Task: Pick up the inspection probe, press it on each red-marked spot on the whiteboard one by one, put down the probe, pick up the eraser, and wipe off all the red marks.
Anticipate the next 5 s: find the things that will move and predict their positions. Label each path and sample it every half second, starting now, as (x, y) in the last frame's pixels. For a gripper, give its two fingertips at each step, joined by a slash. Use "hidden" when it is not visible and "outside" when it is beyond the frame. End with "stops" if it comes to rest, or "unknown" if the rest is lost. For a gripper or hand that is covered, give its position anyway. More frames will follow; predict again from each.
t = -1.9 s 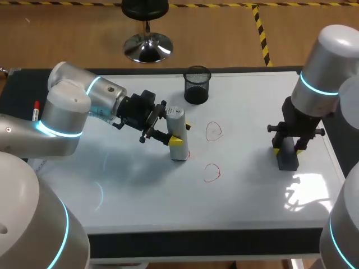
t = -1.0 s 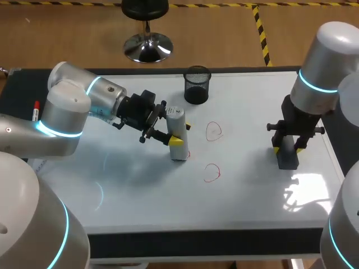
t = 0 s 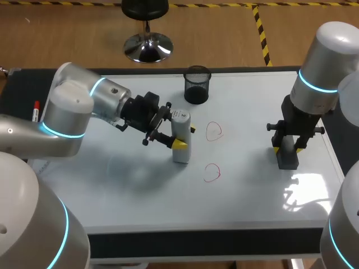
silver inspection probe: (181, 137) (183, 129) (179, 122) (168, 114) (154, 107) (135, 101) (118, 96) (105, 95) (92, 98) stops
black whiteboard eraser: (287, 152) (287, 152) (287, 152) (287, 152) (287, 152) (287, 152) (287, 152) (287, 152) (287, 152) (287, 152) (281, 147)
robot's left gripper: (195, 131)/(188, 144) (198, 123)/(191, 137) (192, 115)/(186, 129) (181, 107)/(176, 120) (168, 101)/(162, 114) (147, 94)/(141, 107) (129, 87)/(123, 100) (118, 88)/(112, 101) (105, 91)/(99, 104) stops
robot's right gripper: (276, 152)/(291, 153) (276, 152)/(291, 153) (276, 152)/(291, 153) (276, 152)/(291, 153) (276, 152)/(291, 153) (276, 152)/(291, 153) (276, 152)/(291, 153) (276, 152)/(291, 153) (276, 152)/(291, 153) (276, 152)/(291, 153) (271, 147)/(286, 147)

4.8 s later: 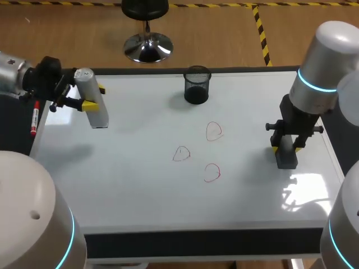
black whiteboard eraser: (286, 152) (273, 141) (256, 132) (241, 128) (240, 128) (239, 130) (220, 130) (199, 131) (181, 133) (170, 140) (159, 147)
robot's right gripper: (276, 151)/(290, 152) (267, 141)/(282, 142) (248, 132)/(264, 134) (231, 130)/(246, 131) (231, 129)/(246, 130) (231, 132)/(247, 133) (215, 132)/(230, 133) (194, 129)/(209, 131) (173, 132)/(188, 133) (162, 137)/(177, 138) (153, 144)/(168, 145)

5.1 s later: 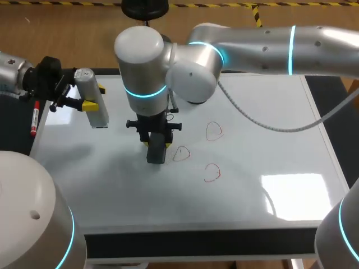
black whiteboard eraser: (156, 148) (158, 156) (162, 164) (172, 164) (182, 167) (181, 159) (171, 152) (165, 152) (168, 154) (176, 155) (183, 156)
robot's right gripper: (151, 145)/(166, 146) (148, 154)/(162, 155) (155, 162)/(170, 163) (166, 163)/(181, 165) (176, 166)/(191, 168) (175, 158)/(190, 160) (165, 151)/(180, 153) (159, 150)/(174, 151) (163, 152)/(178, 154) (171, 154)/(185, 157) (178, 156)/(192, 159)

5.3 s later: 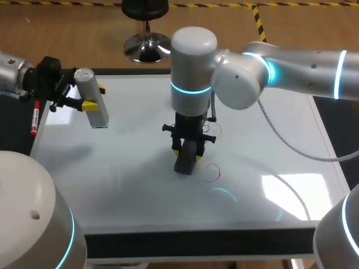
black whiteboard eraser: (186, 157) (192, 159) (195, 157) (190, 149) (184, 148) (195, 154) (220, 166) (251, 174) (269, 171) (275, 165) (276, 166)
robot's right gripper: (181, 157)/(196, 161) (187, 159)/(201, 163) (191, 157)/(205, 160) (181, 145)/(196, 146) (177, 145)/(193, 144) (184, 150)/(200, 150) (213, 163)/(229, 165) (241, 171)/(258, 172) (259, 167)/(276, 169) (264, 162)/(280, 164) (264, 162)/(280, 165)

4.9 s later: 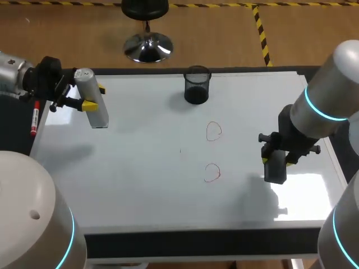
silver inspection probe: (91, 98) (91, 98) (90, 102) (87, 114) (89, 129) (104, 145) (126, 157) (147, 161) (168, 164) (183, 162) (196, 160)
robot's left gripper: (105, 91)/(98, 104) (105, 91)/(98, 104) (105, 96)/(98, 110) (100, 106)/(93, 119) (101, 123)/(94, 137) (116, 140)/(109, 155) (141, 149)/(133, 165) (163, 155)/(155, 171) (183, 158)/(176, 174) (199, 156)/(193, 172) (211, 154)/(205, 169)

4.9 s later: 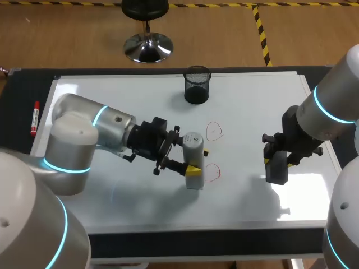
silver inspection probe: (194, 161) (205, 157) (212, 155) (217, 151) (217, 151) (217, 150) (217, 150) (217, 150) (217, 151) (218, 151) (224, 142)
robot's left gripper: (208, 154)/(203, 170) (219, 151)/(214, 166) (225, 148)/(221, 162) (231, 144)/(226, 158) (230, 144)/(226, 158) (229, 145)/(225, 159) (229, 145)/(225, 159) (229, 145)/(225, 159) (230, 145)/(225, 159) (231, 145)/(227, 159) (237, 135)/(232, 150)

